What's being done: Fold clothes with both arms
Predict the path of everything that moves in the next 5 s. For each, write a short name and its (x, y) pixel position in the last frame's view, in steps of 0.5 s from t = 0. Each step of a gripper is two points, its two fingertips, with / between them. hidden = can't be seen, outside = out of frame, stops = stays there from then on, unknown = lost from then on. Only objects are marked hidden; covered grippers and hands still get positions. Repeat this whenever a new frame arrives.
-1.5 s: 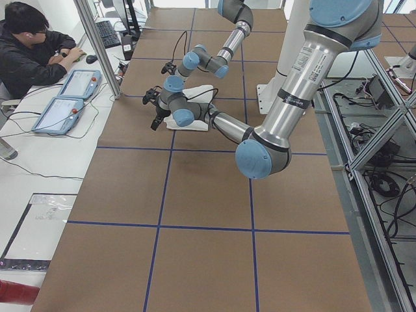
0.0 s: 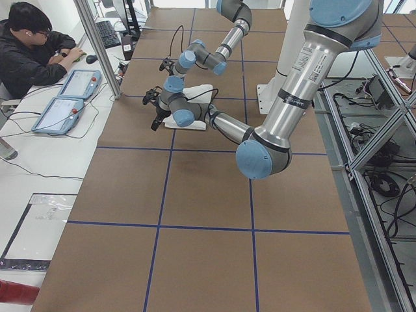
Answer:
robot's left gripper: (154, 130)/(163, 118) (155, 131)/(163, 119) (155, 131)/(164, 119) (156, 131)/(164, 120) (156, 131)/(164, 120) (156, 131)/(164, 120) (156, 131)/(164, 120) (157, 130)/(165, 118) (152, 142)/(163, 130) (135, 171)/(152, 159) (154, 211)/(168, 192)
robot's right gripper: (168, 88)/(168, 88) (166, 88)/(168, 85) (165, 92)/(170, 83) (180, 104)/(185, 95) (178, 103)/(184, 93) (165, 91)/(171, 82) (161, 85)/(166, 75) (163, 75)/(167, 66) (174, 48)/(175, 39) (185, 22)/(183, 15) (204, 6)/(203, 0)

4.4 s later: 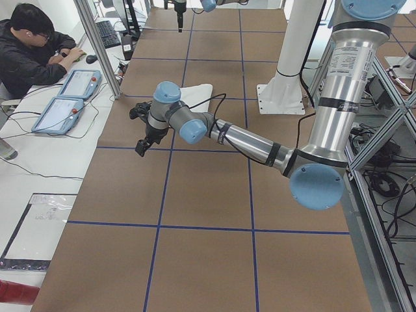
robot's left gripper: (137, 161)/(153, 150) (149, 201)/(165, 184) (164, 228)/(175, 206) (177, 233)/(184, 208) (179, 233)/(185, 209) (183, 232)/(188, 208) (183, 231)/(188, 207) (182, 232)/(187, 208) (184, 234)/(189, 210) (186, 235)/(191, 211) (187, 237)/(192, 212)
robot's right gripper: (183, 28)/(181, 21) (199, 10)/(198, 3) (211, 0)/outside (212, 4)/outside stops

